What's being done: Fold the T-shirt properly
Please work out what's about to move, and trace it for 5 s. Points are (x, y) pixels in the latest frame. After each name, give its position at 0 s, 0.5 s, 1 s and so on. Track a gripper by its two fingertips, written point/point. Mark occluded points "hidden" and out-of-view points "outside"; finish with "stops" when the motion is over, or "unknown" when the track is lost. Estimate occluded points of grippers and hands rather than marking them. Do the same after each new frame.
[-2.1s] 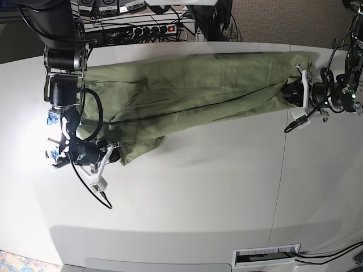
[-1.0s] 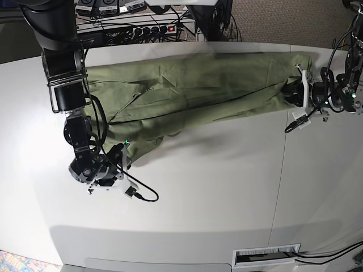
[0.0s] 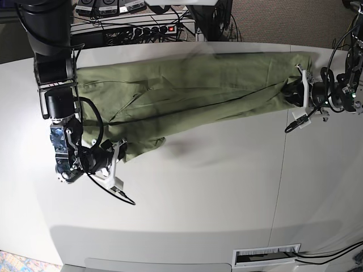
olive green T-shirt: (176, 96) (176, 96) (178, 95) (179, 95) (180, 96) (182, 97) stops
robot's left gripper: (288, 100)/(283, 93) (288, 100)/(283, 93) (287, 101)/(283, 94) (285, 103)/(280, 96) (285, 103)/(281, 96) (285, 104)/(281, 98) (301, 130)/(295, 124) (322, 116)/(315, 113) (319, 105)/(313, 104) (305, 98)/(300, 97) (297, 96)/(296, 95)
robot's right gripper: (118, 146)/(118, 146) (114, 152)/(114, 153) (111, 125)/(111, 125) (113, 96)/(113, 96) (101, 91)/(101, 91) (104, 89)/(101, 92) (139, 110)/(136, 114) (145, 112)/(142, 114) (145, 111)/(142, 113) (145, 111)/(143, 113) (142, 110)/(139, 113)

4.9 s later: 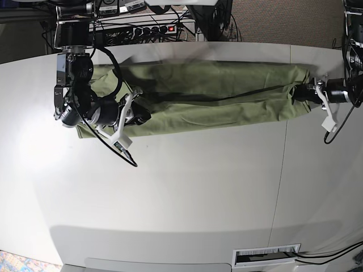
olive green T-shirt: (184, 99) (183, 99) (169, 100) (161, 100) (157, 100) stops
robot's left gripper: (294, 97)/(293, 97) (286, 100)/(285, 99) (230, 105)/(229, 103) (203, 114)/(201, 111) (210, 111)/(205, 105) (223, 101)/(223, 101) (232, 103)/(231, 103) stops
robot's right gripper: (145, 111)/(142, 113) (136, 115)/(134, 117) (138, 110)/(137, 111) (138, 111)/(137, 112) (138, 111)/(137, 112) (99, 119)/(98, 120) (75, 107)/(68, 111) (78, 102)/(72, 103) (86, 106)/(81, 107) (103, 107)/(97, 108) (104, 106)/(103, 106)

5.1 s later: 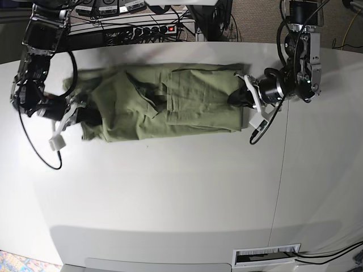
olive green T-shirt: (158, 102) (149, 109) (157, 106) (166, 111) (167, 111) (169, 110) (170, 110) (172, 111) (174, 110) stops
robot's left gripper: (229, 102)/(228, 102) (184, 90)/(184, 90) (180, 91)/(180, 90) (181, 91)/(180, 91) (189, 94)/(189, 94) (207, 104)/(207, 104) (204, 96)/(203, 96) (203, 92)/(202, 92) (238, 102)/(238, 102) (230, 99)/(229, 99) (189, 87)/(188, 87)
robot's right gripper: (101, 115)/(101, 115) (113, 127)/(112, 127) (160, 128)/(159, 128) (187, 109)/(184, 113) (178, 124)/(175, 128) (154, 146)/(151, 150) (141, 113)/(140, 114) (188, 75)/(187, 77) (201, 96)/(200, 98) (176, 131)/(174, 133) (162, 158)/(159, 160)

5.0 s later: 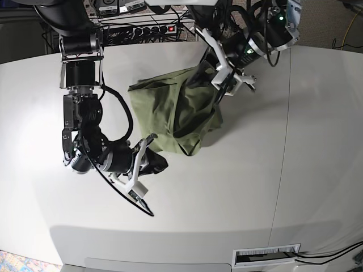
olive green T-shirt: (176, 109) (179, 111) (183, 114) (191, 116) (206, 120) (206, 120) (207, 121) (207, 123) (208, 125) (208, 127) (208, 130)
robot's left gripper: (189, 87)/(188, 87) (170, 71)/(169, 70) (180, 77)/(180, 77) (212, 98)/(212, 98) (243, 125)/(243, 124) (235, 127)/(234, 127) (214, 108)/(214, 107) (209, 102)/(208, 102) (205, 92)/(204, 91) (197, 88)/(197, 88) (204, 89)/(204, 89)
robot's right gripper: (162, 158)/(159, 160) (149, 161)/(147, 163) (147, 146)/(145, 147) (158, 122)/(157, 124) (165, 123)/(164, 124) (170, 132)/(169, 133) (183, 137)/(180, 143) (194, 149)/(192, 153) (182, 169)/(180, 173) (165, 178)/(162, 181) (147, 142)/(145, 144)

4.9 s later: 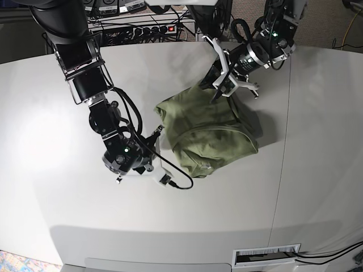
olive green T-shirt: (208, 129) (209, 134) (214, 134) (218, 134) (226, 148) (238, 160) (262, 165) stops
robot's left gripper: (202, 89)/(201, 89) (218, 101)/(218, 101) (242, 115)/(241, 115) (206, 120)/(206, 119) (205, 133)/(205, 132) (226, 159)/(225, 159) (251, 165)/(251, 164) (240, 172)/(239, 172) (261, 137)/(260, 137) (291, 93)/(291, 93) (292, 36)/(292, 36)
robot's right gripper: (145, 151)/(144, 153) (160, 128)/(159, 130) (144, 131)/(143, 133) (126, 147)/(124, 148) (126, 142)/(124, 143) (126, 143)/(124, 145) (121, 138)/(119, 140) (123, 138)/(121, 140) (126, 118)/(124, 119) (121, 85)/(119, 87) (112, 32)/(110, 33)

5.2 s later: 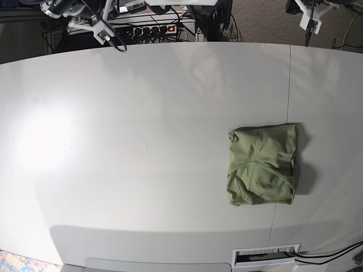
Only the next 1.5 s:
robot's left gripper: (288, 13)/(288, 13) outside outside outside
robot's right gripper: (113, 8)/(113, 9) outside outside outside

